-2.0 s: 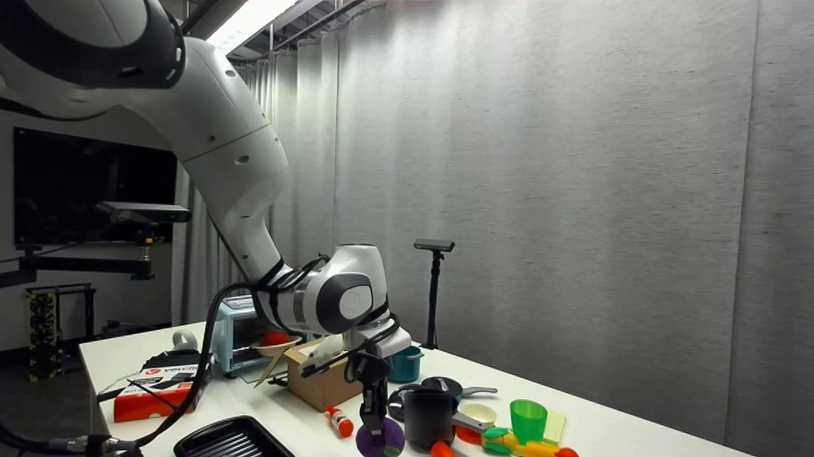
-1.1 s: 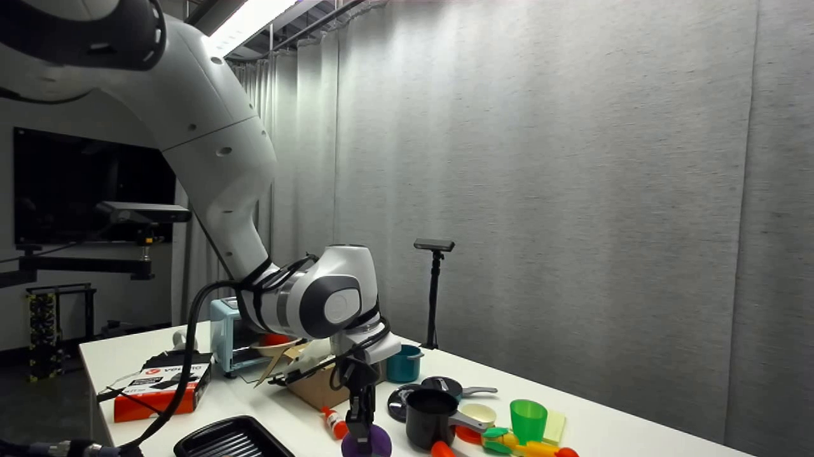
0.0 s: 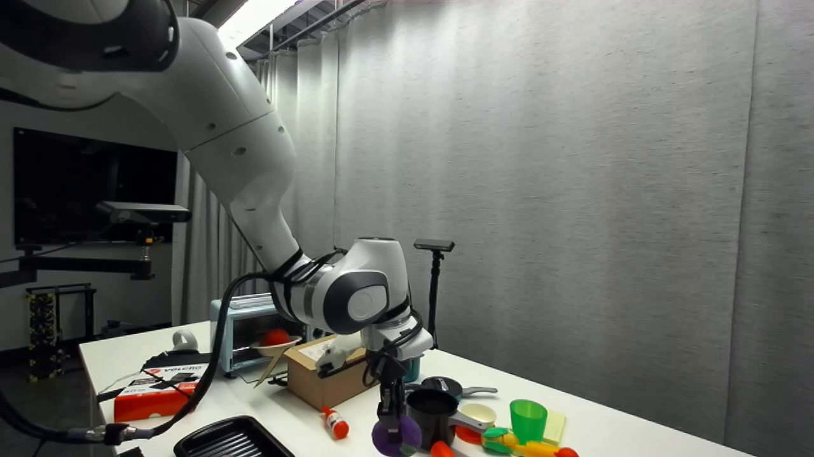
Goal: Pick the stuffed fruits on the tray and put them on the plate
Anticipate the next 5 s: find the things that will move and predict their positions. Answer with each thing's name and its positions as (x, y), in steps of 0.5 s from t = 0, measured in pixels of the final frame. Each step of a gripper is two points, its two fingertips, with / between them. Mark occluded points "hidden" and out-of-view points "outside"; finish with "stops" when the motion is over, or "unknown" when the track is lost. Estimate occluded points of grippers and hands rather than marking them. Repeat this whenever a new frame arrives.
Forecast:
purple stuffed fruit: (397, 437) (424, 451) (435, 456) (432, 452) (423, 452) (404, 456) (396, 456) stops
gripper: (396, 440)/(398, 433) outside outside outside/(436, 455) outside/(427, 455) outside outside/(401, 451) outside/(417, 438) (374, 429)/(386, 401) (372, 432)/(384, 403) (343, 438)/(359, 408)

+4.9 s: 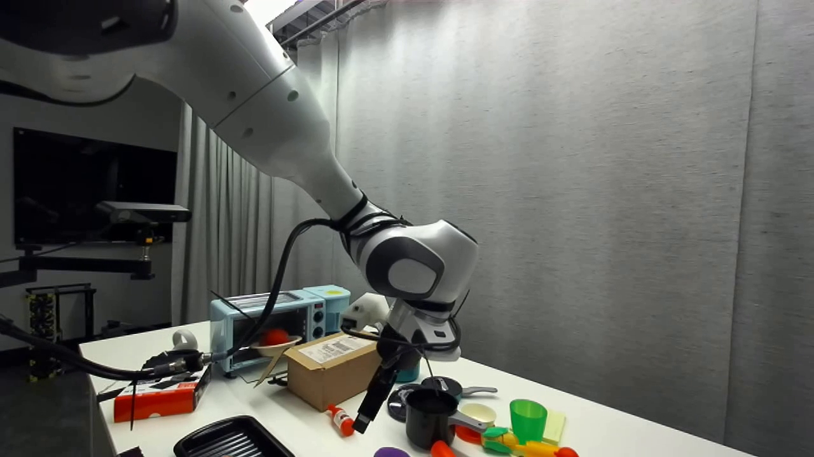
gripper: (360, 431)/(375, 401) outside/(310, 431) (259, 453)/(274, 422) outside/(246, 441) outside/(236, 456) outside outside (297, 452)/(298, 447) (349, 449)/(350, 444) outside outside

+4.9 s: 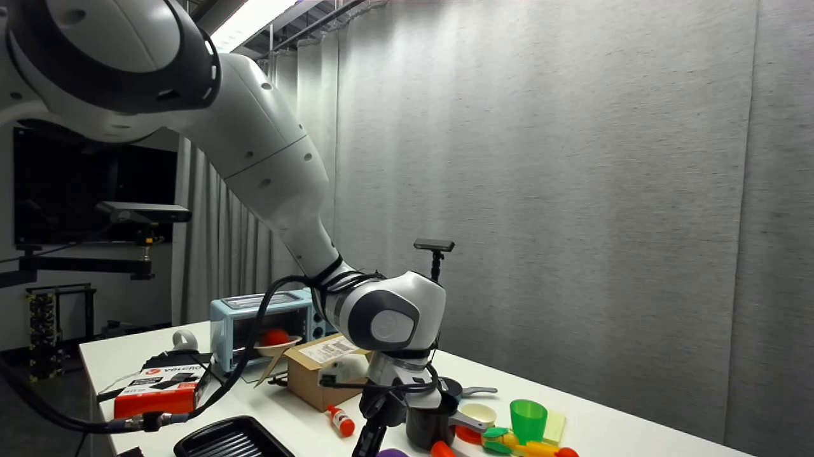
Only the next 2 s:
gripper: outside outside outside outside (384, 441)/(391, 413)

